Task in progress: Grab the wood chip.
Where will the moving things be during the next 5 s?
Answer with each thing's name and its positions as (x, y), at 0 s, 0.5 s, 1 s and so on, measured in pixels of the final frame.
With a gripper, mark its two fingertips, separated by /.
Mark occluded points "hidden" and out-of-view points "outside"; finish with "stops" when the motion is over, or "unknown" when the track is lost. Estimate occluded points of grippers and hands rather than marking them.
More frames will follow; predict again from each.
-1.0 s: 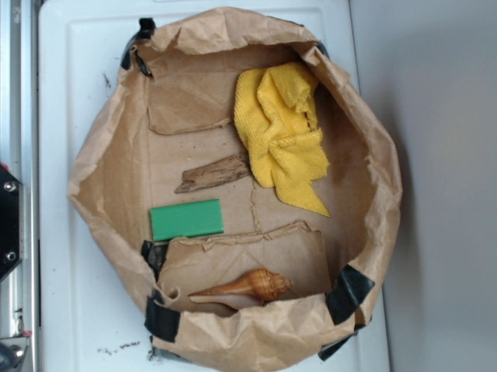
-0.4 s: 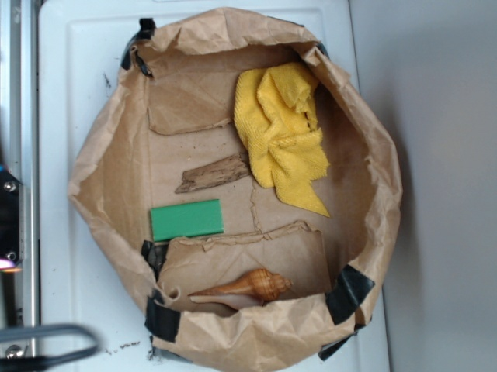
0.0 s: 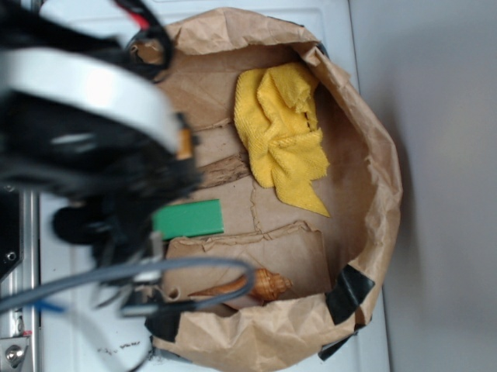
brown wood chip: (214, 173) hidden (214, 173) (214, 173) (214, 173) (214, 173) (214, 173) (214, 173) (214, 173) (210, 171) (195, 174)
black robot gripper: (144, 219)/(148, 149) (236, 177)/(235, 116) (260, 174)/(250, 115) (267, 176)/(251, 122) (267, 160)/(252, 107) (254, 167)/(240, 115) (245, 181)/(231, 129) (241, 188)/(227, 138) (241, 190)/(226, 144) (232, 178)/(225, 156) (217, 181)/(210, 160)

